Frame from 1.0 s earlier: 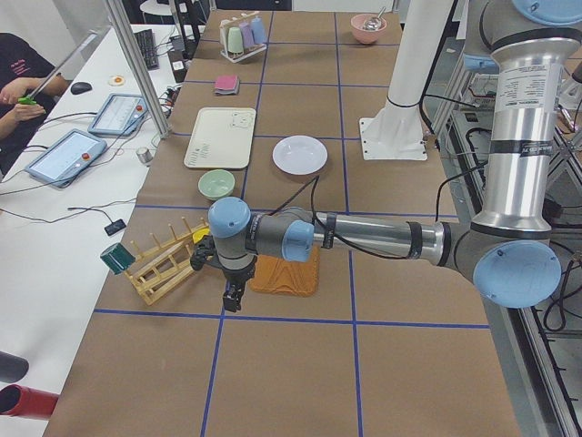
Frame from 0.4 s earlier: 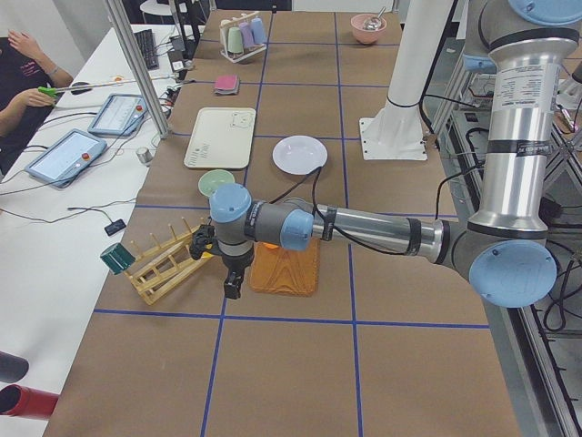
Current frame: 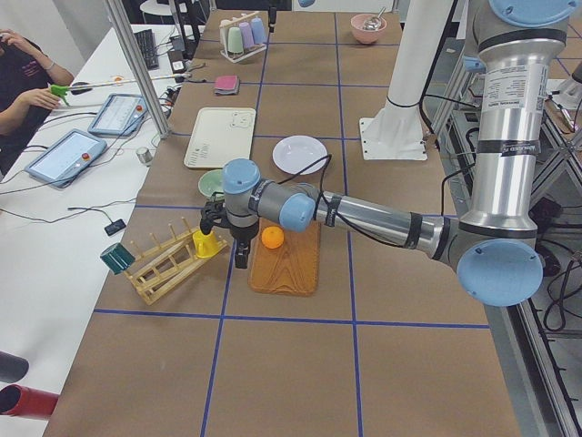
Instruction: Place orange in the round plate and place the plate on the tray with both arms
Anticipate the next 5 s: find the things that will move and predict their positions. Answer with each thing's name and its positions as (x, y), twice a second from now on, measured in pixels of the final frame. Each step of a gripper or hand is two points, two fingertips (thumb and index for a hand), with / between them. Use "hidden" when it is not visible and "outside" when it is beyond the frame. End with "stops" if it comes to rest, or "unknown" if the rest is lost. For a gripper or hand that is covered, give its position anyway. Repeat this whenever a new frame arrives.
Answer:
orange: (273, 238) (273, 238) (273, 238) (273, 238) (273, 238) (273, 221) (273, 203) (278, 183) (289, 156) (293, 147) (293, 149)
left gripper: (241, 268)/(243, 261) (252, 257)/(253, 250) (262, 247)/(263, 238) (266, 245)/(267, 235) (267, 247)/(267, 236) (269, 231)/(268, 220) (270, 215)/(269, 204) (275, 194)/(273, 184) (288, 167)/(284, 157) (294, 157)/(289, 148) (296, 158)/(289, 149)
right gripper: (271, 32)/(272, 28) (279, 52)/(280, 48) (287, 73)/(288, 68) (293, 83)/(293, 78) (296, 88)/(295, 84) (298, 95)/(297, 91) (300, 103)/(298, 98) (301, 111)/(299, 106) (301, 120)/(298, 116) (303, 129)/(301, 124) (306, 137)/(304, 133)
hand on the right: (7, 42)/(0, 33) (5, 42)/(0, 32) (3, 42)/(0, 30) (5, 39)/(1, 30) (7, 36)/(2, 29) (5, 35)/(1, 28) (3, 35)/(0, 27) (3, 34)/(0, 26) (5, 32)/(0, 26) (14, 38)/(13, 30) (29, 47)/(34, 36)

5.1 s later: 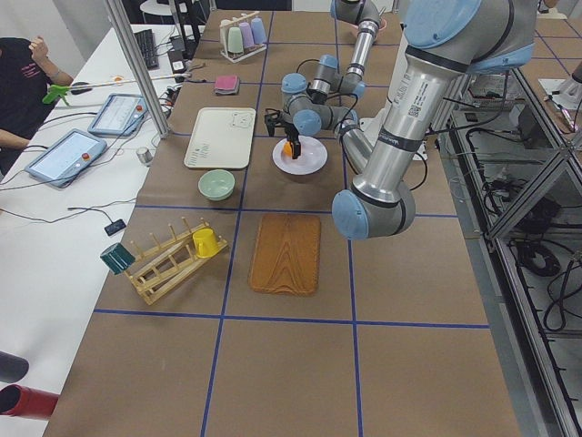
orange: (293, 149) (295, 153) (297, 163) (286, 161) (265, 149) (244, 136) (230, 134) (220, 134) (216, 133) stops
white round plate: (299, 155) (299, 156) (298, 159) (290, 156) (271, 144) (253, 132) (238, 129) (228, 128) stops
left gripper: (296, 158)/(289, 149) (296, 158)/(290, 149) (296, 158)/(291, 149) (294, 158)/(289, 151) (286, 165)/(284, 159) (279, 172)/(279, 166) (271, 189)/(273, 183) (266, 204)/(269, 197) (264, 208)/(267, 202) (262, 210)/(266, 204) (255, 219)/(261, 213)
right gripper: (306, 137)/(305, 134) (307, 139)/(306, 136) (307, 139)/(306, 136) (301, 135)/(299, 132) (286, 126)/(284, 121) (271, 116)/(269, 111) (256, 114)/(254, 110) (245, 114)/(243, 111) (242, 115)/(239, 112) (245, 115)/(237, 112) (256, 97)/(252, 92)
hand on the right: (31, 48)/(36, 37) (29, 47)/(32, 38) (26, 47)/(26, 39) (21, 46)/(19, 39) (12, 45)/(11, 37) (4, 45)/(2, 36) stops

